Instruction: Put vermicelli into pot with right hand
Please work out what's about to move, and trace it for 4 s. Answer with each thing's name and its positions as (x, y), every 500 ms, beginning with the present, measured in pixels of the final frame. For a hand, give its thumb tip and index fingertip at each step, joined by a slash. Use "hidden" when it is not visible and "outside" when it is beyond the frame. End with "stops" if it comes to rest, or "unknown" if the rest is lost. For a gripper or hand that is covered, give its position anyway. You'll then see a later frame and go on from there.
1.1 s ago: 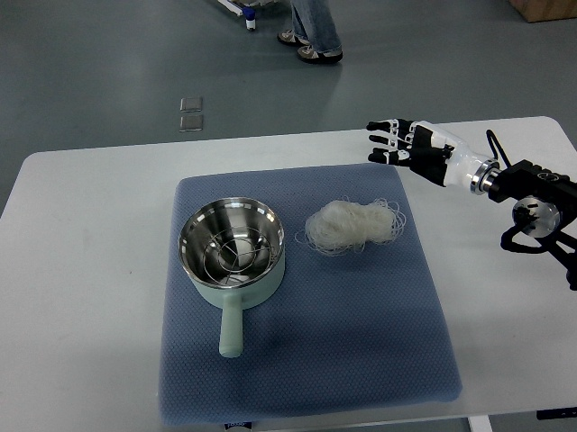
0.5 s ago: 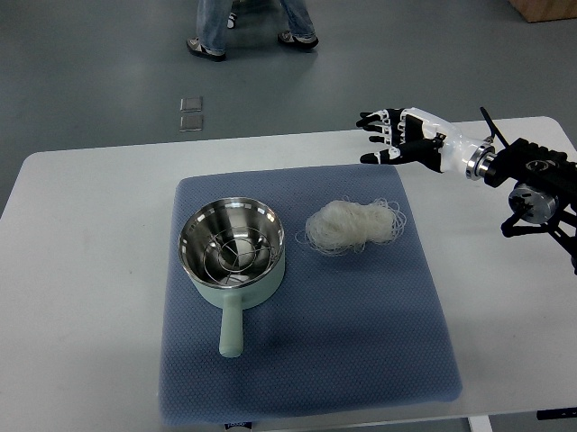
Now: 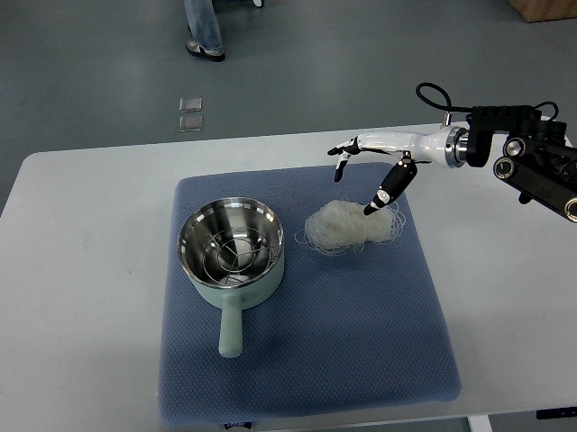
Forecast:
white vermicelli bundle: (352, 226) (351, 226) (348, 226) (345, 221) (350, 189) (292, 162) (251, 174) (249, 202) (247, 230)
black and white robot hand: (365, 212)/(336, 180) (372, 225)/(345, 196) (366, 242)/(346, 215) (363, 232)/(346, 206) (364, 191)/(349, 168) (309, 160)/(291, 135) (291, 149)/(274, 122) (326, 142)/(316, 115) (361, 134)/(357, 107)

